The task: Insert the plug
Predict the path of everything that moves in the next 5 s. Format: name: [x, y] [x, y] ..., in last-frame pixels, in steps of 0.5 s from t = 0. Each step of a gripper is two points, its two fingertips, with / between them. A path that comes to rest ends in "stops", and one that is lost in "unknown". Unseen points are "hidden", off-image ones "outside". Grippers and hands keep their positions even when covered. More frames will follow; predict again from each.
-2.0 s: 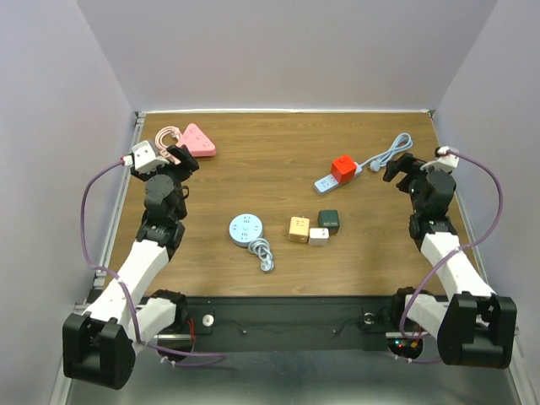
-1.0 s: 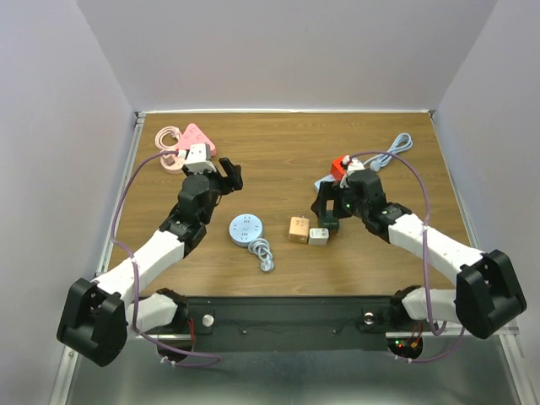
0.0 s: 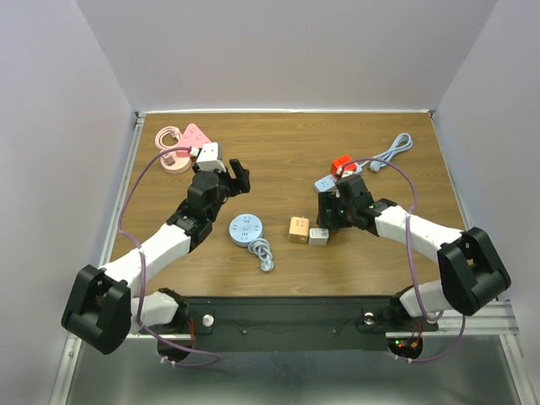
dark green cube plug: [328, 221] [329, 219] [314, 208] [288, 197] [279, 193] stops
robot's left gripper: [223, 172]/[247, 170] [226, 171]/[251, 170] [231, 171]/[255, 172] [230, 176]/[254, 178] [248, 178]/[271, 179] [256, 177]/[276, 177] [258, 185]/[273, 185] [265, 185]/[269, 185] [263, 186]/[263, 186] [262, 189]/[262, 189] [262, 183]/[262, 183]
robot's right gripper: [318, 219]/[342, 218] [324, 221]/[340, 220] [309, 209]/[324, 201] [276, 195]/[285, 183] [274, 204]/[287, 189] [277, 204]/[290, 186] [274, 202]/[285, 182] [270, 201]/[279, 180] [271, 199]/[277, 184] [272, 201]/[281, 183] [274, 204]/[284, 186]

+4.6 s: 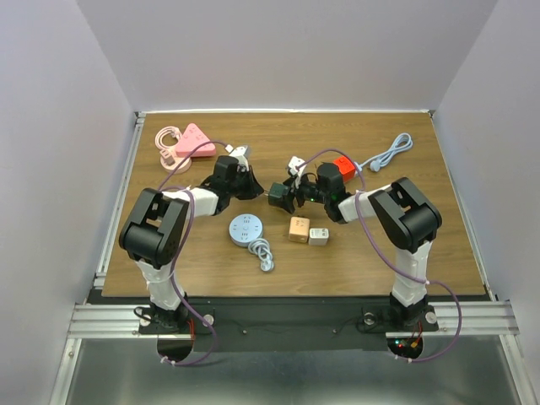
dark green cube plug: [279, 195] [279, 195] [279, 194] [279, 194] [279, 193] [285, 183] [283, 192] [282, 213] [283, 209] [289, 215] [299, 218]
round blue power strip: [246, 230] [246, 230] [246, 230] [246, 230] [246, 230] [246, 230] [246, 230] [246, 230] [246, 230] [251, 227] [261, 226]
robot's left gripper: [262, 190]/[262, 190] [263, 183]/[263, 183] [267, 189]/[267, 189] [266, 195]/[266, 195] [266, 197]/[266, 197] [264, 179]/[264, 179] [238, 197]/[245, 197] [227, 222]/[245, 219] [227, 238]/[244, 234] [235, 235]/[251, 230] [258, 206]/[271, 204]
robot's right gripper: [272, 201]/[281, 183] [274, 203]/[283, 186] [273, 201]/[282, 186] [273, 202]/[284, 185] [275, 200]/[283, 188] [281, 191]/[290, 178] [281, 201]/[291, 188] [280, 221]/[289, 208] [281, 218]/[290, 204] [288, 224]/[297, 211] [297, 226]/[307, 213]

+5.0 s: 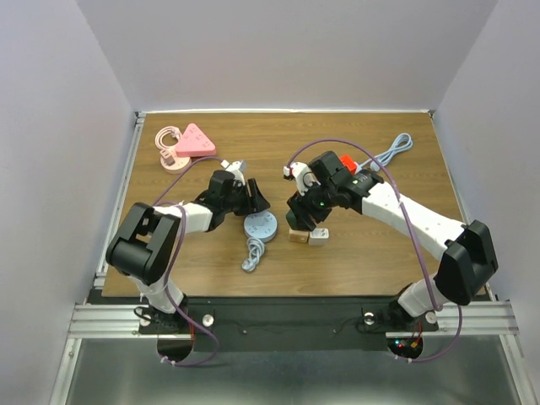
dark green cube plug: [299, 219] [300, 214] [302, 212] [300, 212] [298, 213] [294, 219] [290, 236] [296, 231] [315, 219] [320, 214] [317, 211]
round blue power strip: [261, 226] [261, 225] [261, 225] [265, 223] [272, 219] [273, 211] [265, 201] [268, 203] [283, 218] [288, 222] [288, 223]
tan cube adapter: [299, 230] [299, 230] [299, 230] [299, 230] [300, 230] [301, 230] hidden hidden [326, 213] [327, 211] [329, 208]
robot's left gripper: [256, 206]/[269, 205] [241, 200]/[259, 199] [240, 232]/[266, 231] [249, 241]/[269, 243] [257, 235]/[270, 239] [258, 217]/[270, 223] [247, 210]/[259, 215] [251, 212]/[263, 217] [264, 225]/[274, 231] [266, 227]/[278, 235] [258, 214]/[280, 224]
robot's right gripper: [296, 227]/[307, 213] [298, 223]/[310, 209] [299, 221]/[311, 207] [300, 219]/[312, 205] [299, 222]/[310, 208] [291, 225]/[301, 212] [289, 246]/[298, 233] [295, 240]/[306, 228] [314, 223]/[328, 212] [318, 222]/[331, 210] [314, 218]/[328, 207]

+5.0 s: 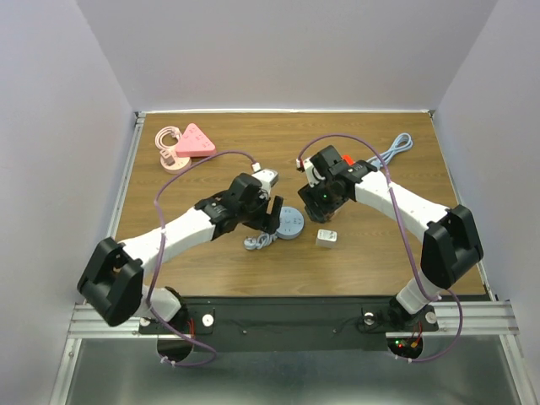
dark green cube plug: [317, 211] [316, 206] [316, 207] [316, 212] [312, 218] [307, 222] [307, 226] [308, 230] [308, 230] [308, 229] [305, 223]
robot's left gripper: [256, 216]/[279, 225] [259, 245]/[280, 247] [264, 252]/[286, 253] [253, 236]/[276, 236] [253, 219]/[275, 220] [257, 217]/[278, 221] [262, 215]/[283, 220] stops
robot's right gripper: [313, 218]/[328, 207] [310, 212]/[324, 201] [313, 214]/[328, 202] [313, 217]/[328, 206] [307, 227]/[319, 215] [303, 225]/[316, 213] [302, 234]/[317, 225] [302, 237]/[317, 229] [301, 236]/[316, 227] [299, 235]/[315, 227] [296, 230]/[313, 222]

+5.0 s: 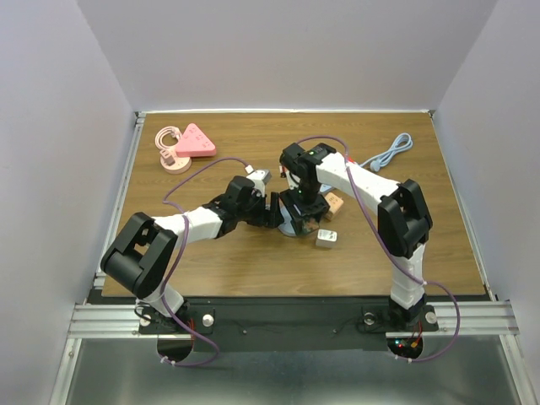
dark green cube plug: [305, 223] [305, 221] [301, 210] [301, 201] [297, 193] [295, 193] [296, 194] [297, 195] [301, 198] [311, 205] [310, 206]
round blue power strip: [293, 220] [293, 219] [289, 209] [287, 201] [280, 192] [279, 192] [280, 192] [282, 192] [289, 196] [304, 208] [305, 209]
robot's left gripper: [263, 215]/[283, 220] [264, 218]/[283, 222] [272, 221]/[283, 224] [268, 216]/[283, 220] [243, 193]/[263, 195] [245, 187]/[266, 188] [249, 186]/[268, 188] [258, 186]/[263, 187] [266, 188]/[271, 190] [284, 196]/[289, 199] [284, 196]/[289, 199]
robot's right gripper: [296, 230]/[313, 223] [298, 227]/[315, 219] [295, 216]/[311, 208] [296, 207]/[310, 198] [290, 200]/[303, 190] [289, 202]/[302, 192] [289, 201]/[302, 191] [285, 189]/[298, 179] [301, 209]/[315, 200] [306, 212]/[322, 204] [306, 212]/[322, 205]

